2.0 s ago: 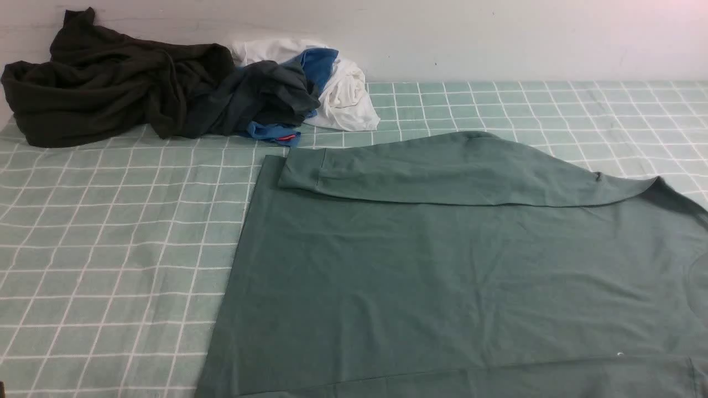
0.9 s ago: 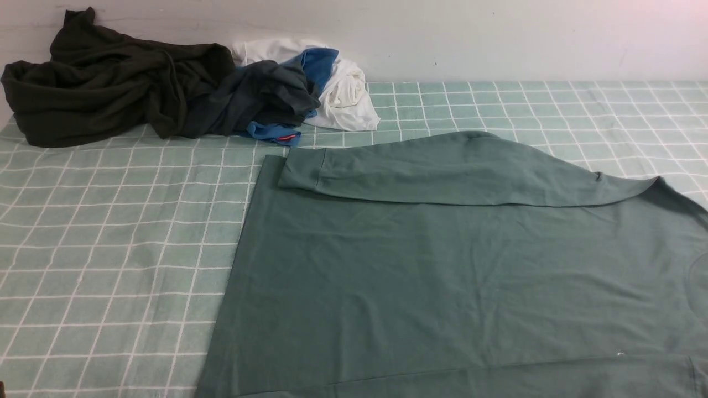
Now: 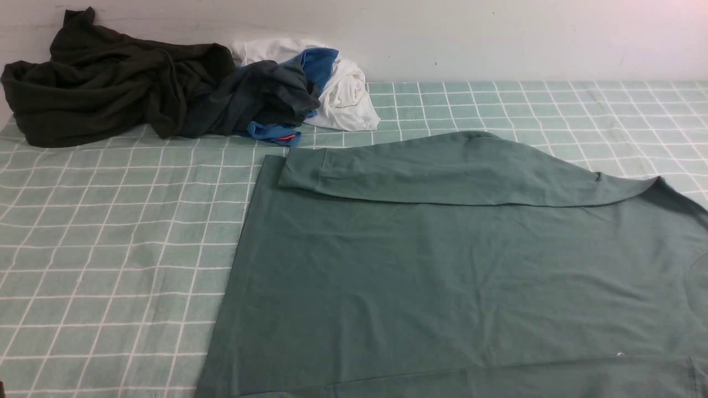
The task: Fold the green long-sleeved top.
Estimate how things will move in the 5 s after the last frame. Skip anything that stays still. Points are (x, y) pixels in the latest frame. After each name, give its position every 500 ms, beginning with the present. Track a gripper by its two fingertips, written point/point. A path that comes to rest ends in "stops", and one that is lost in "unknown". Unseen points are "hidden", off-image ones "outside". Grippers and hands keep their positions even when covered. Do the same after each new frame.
robot's left gripper: outside (59, 378)/(59, 378) (7, 315)/(7, 315) (99, 323)/(99, 323) (219, 389)/outside outside (234, 392)/(235, 393) (258, 303)/(258, 303) (258, 300)/(258, 301) (258, 300)/(258, 301) (269, 279)/(270, 280)
robot's right gripper: outside outside outside outside (651, 391)/(651, 391) (639, 350)/(639, 350) (666, 363)/(666, 363) (685, 373)/(702, 372) (676, 361)/outside (682, 364)/(701, 366) outside

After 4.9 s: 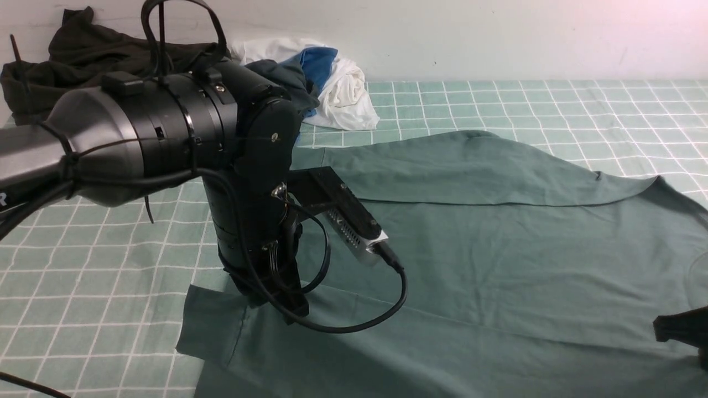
robot's left gripper: (261, 295)/(261, 296) (326, 212)/(327, 213) (334, 203)/(341, 214) (258, 157)/(292, 175) (271, 168)/(303, 173) (287, 181)/(303, 183) (300, 171)/(301, 172) (308, 155)/(309, 155) (263, 310)/(264, 311) (231, 360)/(259, 375) outside
robot's right gripper: outside outside outside outside (707, 189)/outside (694, 206)/outside (696, 205)/outside outside (689, 198)/outside (610, 268)/(640, 258) (609, 359)/(636, 335)

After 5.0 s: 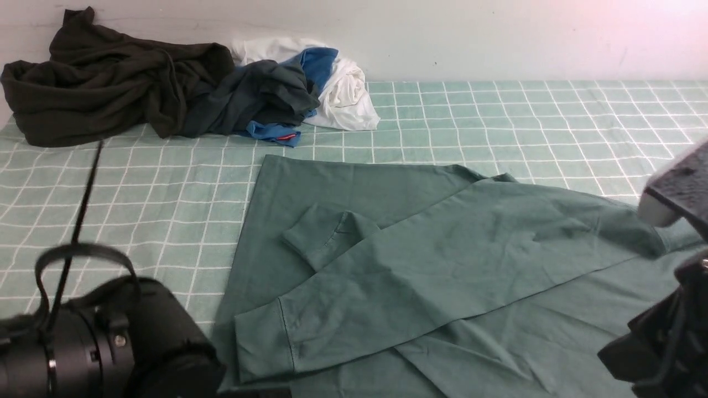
green long-sleeved top: (460, 297) (460, 297) (456, 300) (450, 304) (443, 309) (439, 311) (437, 313) (437, 313) (422, 294) (427, 263) (435, 244)
robot's left gripper: outside outside outside outside outside outside outside outside (171, 368)/(171, 369) (214, 167)/(215, 168) (212, 172)/(213, 173)
robot's right gripper: (609, 359)/(636, 335) (631, 368)/(658, 342) (631, 368)/(658, 342) (632, 369)/(657, 341) outside outside outside outside (667, 365)/(667, 364) (617, 210)/(617, 210) (562, 178)/(563, 177)

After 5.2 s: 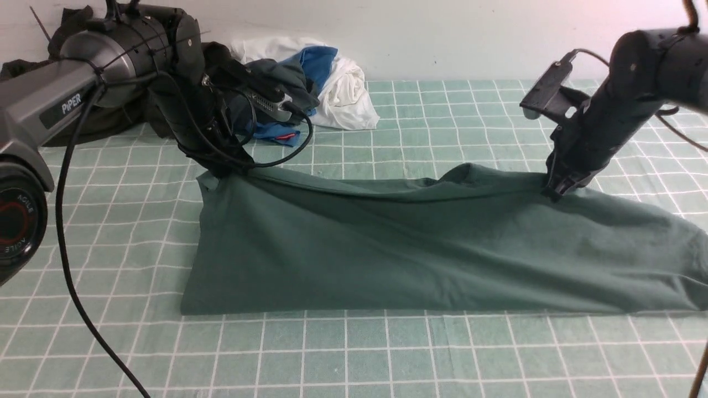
green long-sleeved top: (436, 245) (436, 245) (448, 238) (470, 226) (471, 226) (471, 226) (471, 226) (471, 226) (435, 220) (386, 213) (371, 218)
robot's left gripper: (222, 169)/(223, 170) (199, 149)/(222, 162) (248, 173)/(263, 180) (262, 243)/(262, 243) (262, 241)/(262, 241) (290, 214)/(290, 214) (287, 251)/(287, 251) (287, 251)/(287, 251) (218, 144)/(218, 144) (127, 67)/(127, 67) (131, 71)/(131, 71)
robot's right gripper: (550, 189)/(551, 187) (545, 174)/(566, 164) (451, 201)/(465, 195) (525, 158)/(541, 157) (656, 147)/(676, 147) outside outside outside outside (363, 73)/(368, 71) (270, 159)/(284, 156)

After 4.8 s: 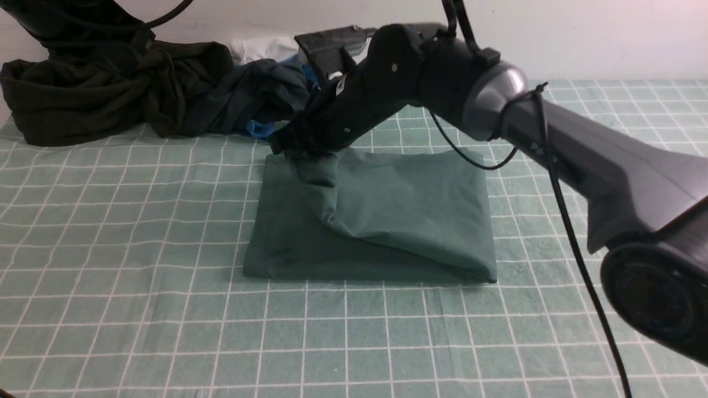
robot's left gripper: (128, 67)/(128, 67) (171, 104)/(171, 104) (264, 222)/(264, 222) (170, 188)/(170, 188) (35, 325)/(35, 325) outside stops
robot's right gripper: (291, 152)/(296, 150) (320, 129)/(358, 114) (432, 129)/(463, 118) (519, 68)/(534, 63) (668, 76)/(685, 70) outside outside outside outside outside outside

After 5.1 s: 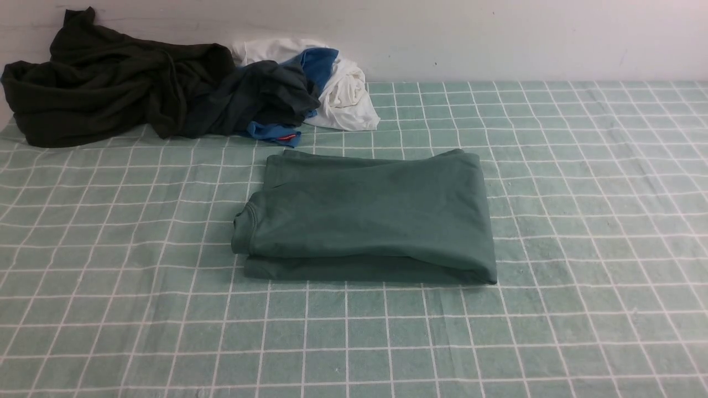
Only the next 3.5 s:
robot's left gripper: outside outside outside (1, 396)/(1, 396) (19, 396)/(19, 396) stops

